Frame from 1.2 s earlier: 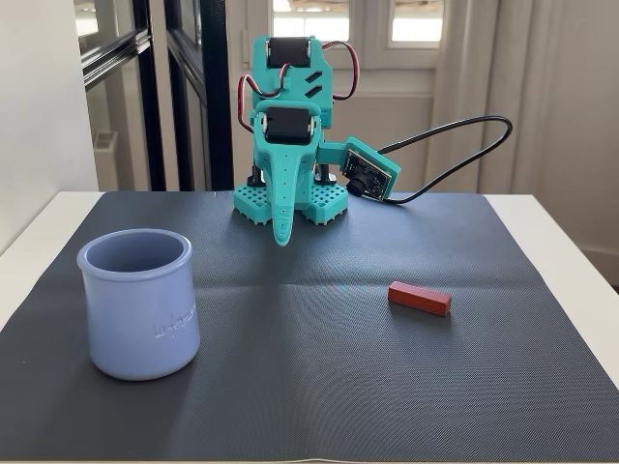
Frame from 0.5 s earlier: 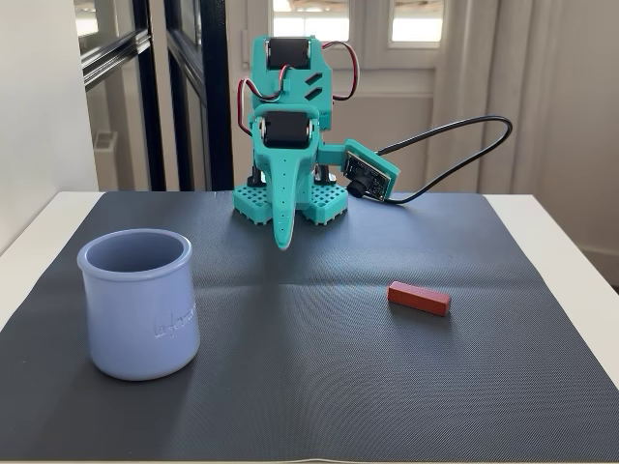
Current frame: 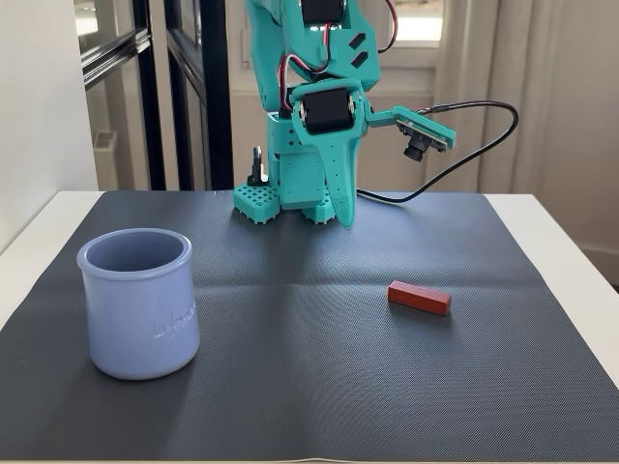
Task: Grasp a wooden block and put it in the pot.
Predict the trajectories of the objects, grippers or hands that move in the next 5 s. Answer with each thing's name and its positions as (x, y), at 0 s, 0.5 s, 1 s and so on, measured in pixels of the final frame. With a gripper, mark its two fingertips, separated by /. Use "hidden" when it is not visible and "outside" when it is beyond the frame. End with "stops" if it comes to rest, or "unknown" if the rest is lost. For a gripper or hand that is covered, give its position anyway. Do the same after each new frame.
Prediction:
red wooden block: (419, 299) (419, 299) (419, 299) (419, 299) (419, 299) (420, 299) (423, 296) (407, 250) (300, 174) (166, 174) (140, 200)
gripper: (349, 233)/(349, 233) (400, 250)/(400, 250) (428, 255)/(417, 260) (428, 289)/(415, 295) (420, 292)/(407, 299) (430, 289)/(417, 297) (427, 303)/(419, 307) (443, 252)/(438, 254) (282, 176)/(274, 173) (160, 191)/(150, 186) (137, 212)/(127, 208)

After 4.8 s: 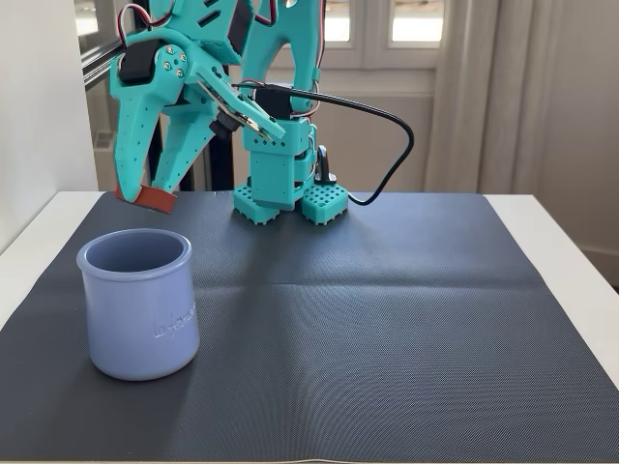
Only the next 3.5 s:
red wooden block: (146, 198) (132, 204) hidden hidden hidden hidden hidden hidden
gripper: (148, 209)/(138, 205) (136, 215)/(126, 211) (165, 218)/(164, 217) (232, 147)/(232, 146) (295, 219)/(295, 219) (310, 240)/(310, 240) stops

